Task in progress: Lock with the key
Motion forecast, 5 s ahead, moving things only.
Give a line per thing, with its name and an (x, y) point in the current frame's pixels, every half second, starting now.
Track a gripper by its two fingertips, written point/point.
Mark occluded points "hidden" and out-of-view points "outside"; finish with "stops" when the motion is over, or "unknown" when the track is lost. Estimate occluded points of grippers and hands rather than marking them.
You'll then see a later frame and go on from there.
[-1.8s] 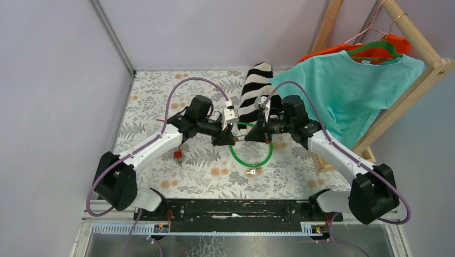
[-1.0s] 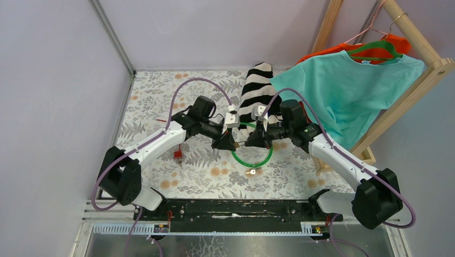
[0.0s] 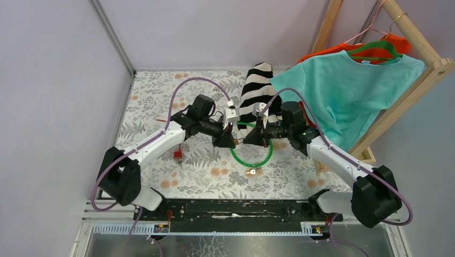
brass padlock: (237, 141) (237, 140) (239, 139) (240, 139) (240, 139) (241, 139) (245, 134) (246, 133) (246, 132) (233, 139) (211, 138)
small metal key: hidden hidden (232, 141) hidden hidden hidden hidden hidden (210, 168) stops
robot's left gripper: (237, 145)/(237, 146) (237, 134)/(238, 143) (234, 125)/(235, 142) (235, 135)/(236, 140) (235, 139)/(236, 141) (236, 141)/(236, 141) (228, 139)/(228, 139) (211, 162)/(211, 162) (214, 157)/(215, 163) (196, 130)/(205, 144) (168, 122)/(185, 133)
robot's right gripper: (242, 141)/(242, 141) (243, 140)/(243, 140) (248, 138)/(248, 138) (248, 138)/(248, 138) (249, 138)/(249, 138) (250, 138)/(250, 138) (255, 133)/(255, 133) (256, 132)/(256, 132) (255, 132)/(255, 132) (239, 141)/(239, 141) (216, 137)/(216, 137)

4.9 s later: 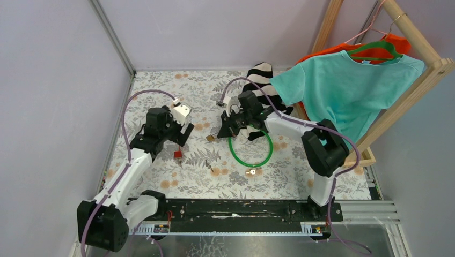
red cable lock: (176, 144) (176, 144) (176, 144) (176, 144) hidden hidden hidden (192, 130) (190, 128) (188, 126) (187, 126)
robot's left gripper: (172, 122)/(188, 133) (160, 127)/(177, 133) (165, 135)/(181, 141) (173, 144)/(185, 152) (174, 149)/(184, 158) (178, 153)/(184, 158) (188, 139)/(195, 141) (196, 135)/(207, 136) (169, 127)/(184, 127) (145, 125)/(162, 123) (142, 124)/(160, 123)
robot's right gripper: (218, 136)/(218, 136) (212, 141)/(213, 140) (212, 141)/(216, 136) (214, 132)/(220, 122) (226, 137)/(232, 124) (229, 141)/(235, 128) (230, 138)/(237, 124) (228, 138)/(235, 125) (212, 129)/(221, 119) (196, 139)/(205, 129) (198, 139)/(204, 132)

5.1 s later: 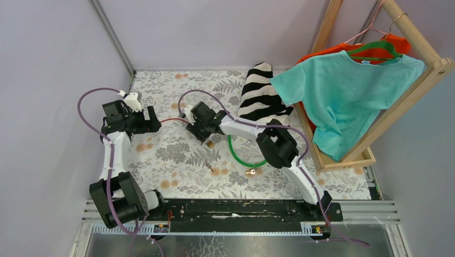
red cable lock: (187, 126) (185, 123) (211, 111) (221, 132) (219, 139) (220, 141) (220, 140) (221, 140) (221, 140) (224, 140) (232, 135)
robot's left gripper: (143, 124)/(160, 123) (147, 119)/(164, 120) (163, 111)/(173, 118) (191, 116)/(198, 128) (219, 132)/(221, 142) (226, 140)/(226, 140) (227, 139)/(227, 139) (228, 140)/(228, 140) (228, 140)/(228, 140) (219, 129)/(223, 143) (208, 142)/(211, 151)
robot's right gripper: (199, 139)/(203, 132) (200, 134)/(203, 128) (227, 117)/(230, 110) (243, 135)/(244, 129) (242, 142)/(242, 136) (242, 143)/(242, 137) (242, 145)/(242, 137) (241, 146)/(241, 139) (242, 146)/(242, 140) (248, 147)/(248, 141) (256, 143)/(256, 135)

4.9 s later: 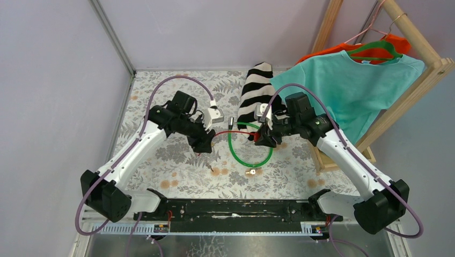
red cable lock: (232, 135) (233, 135) (239, 122) (242, 110) (241, 109) (242, 110) (242, 111) (243, 111) (244, 112) (245, 114) (246, 116)
robot's left gripper: (208, 141)/(212, 151) (211, 148)/(211, 150) (226, 131)/(226, 131) (236, 108)/(236, 108) (237, 106)/(237, 106) (238, 107)/(238, 107) (239, 108)/(239, 108) (240, 108)/(240, 108) (241, 111)/(241, 111) (244, 114)/(244, 114) (245, 116)/(245, 116)
robot's right gripper: (255, 143)/(256, 135) (257, 144)/(257, 136) (252, 134)/(254, 127) (245, 126)/(248, 120) (243, 129)/(245, 123) (241, 130)/(243, 124) (241, 130)/(243, 125) (242, 129)/(246, 124) (246, 129)/(249, 124) (246, 133)/(250, 128) (246, 136)/(249, 131)

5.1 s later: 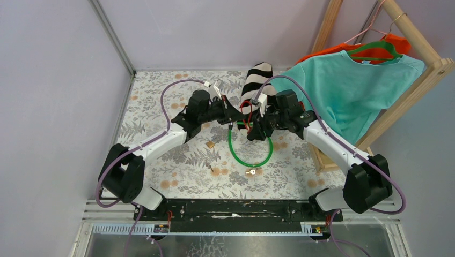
red cable lock: (246, 116) (247, 116) (247, 116) (243, 116) (239, 116) (237, 121) (236, 128) (236, 128) (237, 121) (238, 115) (238, 112)
robot's left gripper: (246, 117)/(246, 117) (246, 116)/(246, 116) (247, 116)/(247, 116) (247, 123)/(250, 122) (231, 122)/(238, 123) (213, 127)/(222, 135) (216, 136)/(219, 139) (216, 133)/(220, 135) (224, 124)/(224, 124) (235, 104)/(235, 104) (237, 103)/(237, 103)
robot's right gripper: (247, 136)/(249, 131) (250, 133)/(254, 128) (248, 136)/(251, 130) (247, 130)/(250, 124) (252, 125)/(255, 119) (258, 132)/(260, 125) (258, 138)/(259, 130) (258, 138)/(260, 131) (253, 138)/(254, 131) (237, 127)/(239, 122) (232, 132)/(234, 127)

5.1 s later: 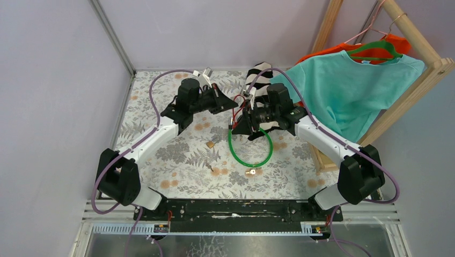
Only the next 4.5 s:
robot's left gripper: (238, 104)/(238, 104) (237, 106)/(237, 106) (238, 106)/(238, 106) (237, 106)/(237, 106) (240, 108)/(240, 108) (242, 118)/(244, 117) (237, 118)/(242, 115) (238, 119)/(242, 116) (240, 118)/(240, 118) (236, 118)/(236, 118)
robot's right gripper: (232, 132)/(233, 127) (232, 132)/(234, 127) (232, 131)/(234, 127) (236, 129)/(239, 126) (239, 129)/(242, 124) (241, 127)/(244, 122) (243, 129)/(246, 123) (240, 129)/(243, 123) (238, 128)/(241, 123) (236, 129)/(242, 119)

